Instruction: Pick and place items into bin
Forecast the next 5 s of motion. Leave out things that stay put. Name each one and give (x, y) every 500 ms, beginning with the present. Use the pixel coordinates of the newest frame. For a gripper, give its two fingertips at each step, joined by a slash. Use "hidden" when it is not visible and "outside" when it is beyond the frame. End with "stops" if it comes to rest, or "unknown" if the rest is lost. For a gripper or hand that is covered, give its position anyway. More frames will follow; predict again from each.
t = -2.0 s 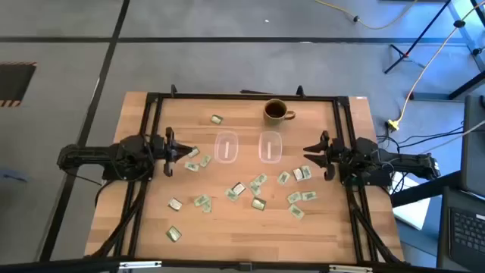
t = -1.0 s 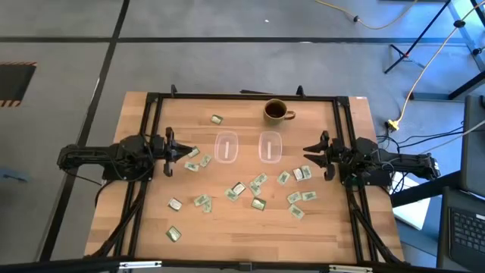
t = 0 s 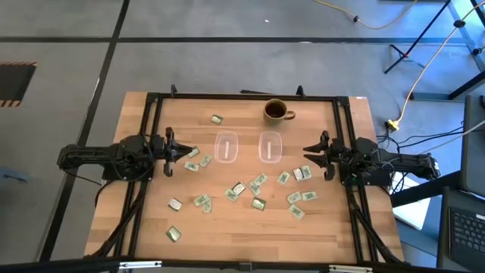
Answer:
robot's right gripper: (303, 156)/(303, 150) (303, 156)/(303, 150) (303, 156)/(303, 150) (303, 156)/(303, 150) (303, 156)/(303, 150) (303, 156)/(303, 150) (305, 149)/(307, 144) (308, 161)/(312, 158) (308, 169)/(312, 165) (308, 172)/(311, 168) (308, 170)/(309, 169)

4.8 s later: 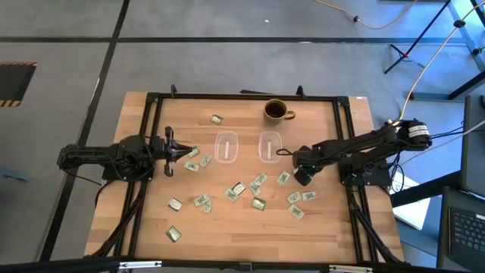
robot's right gripper: (308, 170)/(309, 169) (308, 170)/(309, 169) (293, 157)/(293, 156) (271, 148)/(271, 147) (272, 149)/(272, 148) (273, 148)/(275, 143) (286, 155)/(288, 150) (306, 184)/(309, 179) (310, 197)/(313, 193) (312, 196)/(314, 193) (310, 197)/(310, 197)

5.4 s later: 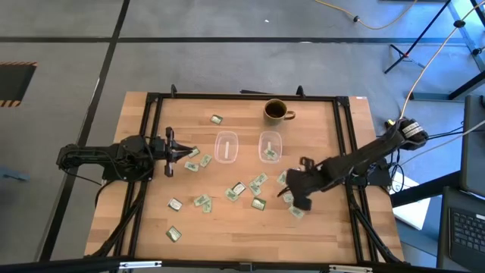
robot's left gripper: (193, 150)/(193, 151) (193, 149)/(193, 151) (193, 149)/(193, 151) (193, 149)/(193, 151) (193, 148)/(193, 149) (194, 139)/(194, 140) (199, 145)/(200, 148) (193, 146)/(197, 152) (191, 148)/(195, 153) (190, 151)/(194, 156) (191, 153)/(193, 156)
robot's right gripper: (292, 184)/(292, 184) (276, 150)/(276, 150) (270, 146)/(270, 145) (270, 148)/(271, 147) (271, 150)/(272, 146) (282, 146)/(283, 142) stops

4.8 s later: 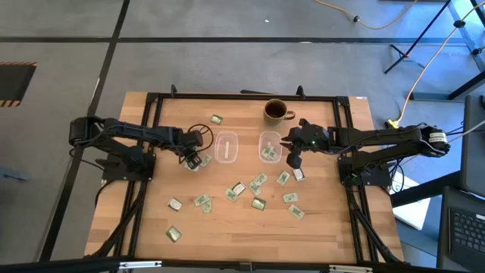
dark-edged green packet: hidden (201, 147) (211, 142) (221, 143) (224, 150) stops
robot's left gripper: (191, 152)/(194, 156) (195, 152)/(196, 154) (209, 145)/(210, 147) (223, 144)/(223, 147) (223, 148)/(223, 152) (223, 140)/(224, 145) (215, 114)/(217, 119) (216, 108)/(217, 113) (222, 103)/(223, 112) (219, 109)/(222, 117) (216, 117)/(219, 125)

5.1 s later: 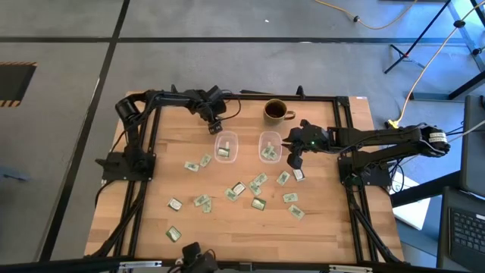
robot's left gripper: (215, 117)/(218, 125) (215, 119)/(217, 124) (215, 120)/(216, 122) (215, 112)/(216, 113) (228, 137)/(228, 139) (229, 148)/(229, 150) (227, 147)/(227, 150) (226, 137)/(227, 141) (228, 135)/(228, 140) (219, 140)/(220, 145) (215, 145)/(215, 150)

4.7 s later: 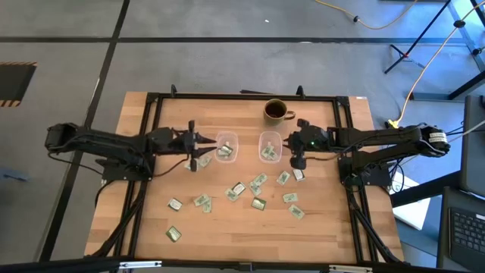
robot's right gripper: (283, 146)/(284, 142) (278, 143)/(280, 139) (279, 173)/(278, 169) (283, 179)/(282, 177) stops

